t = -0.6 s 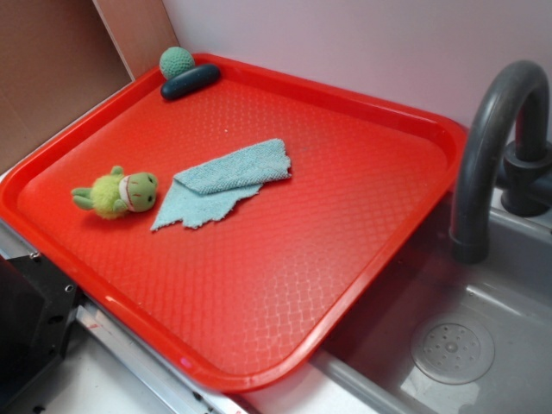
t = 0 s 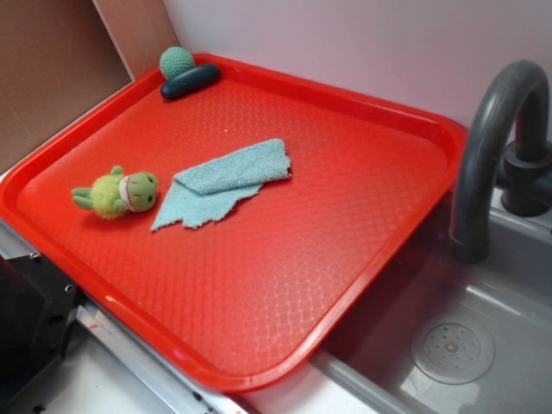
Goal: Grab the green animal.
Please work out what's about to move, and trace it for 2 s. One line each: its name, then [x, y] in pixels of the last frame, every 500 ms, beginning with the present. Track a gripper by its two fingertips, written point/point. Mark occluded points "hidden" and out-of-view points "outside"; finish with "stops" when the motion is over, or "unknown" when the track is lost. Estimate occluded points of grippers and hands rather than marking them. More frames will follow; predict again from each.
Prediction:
green plush animal: [118, 193] [118, 193] [118, 193] [108, 177] [99, 160]
black robot gripper: outside outside [90, 203]/[39, 141] [103, 194]/[59, 140] [116, 186]/[79, 138]

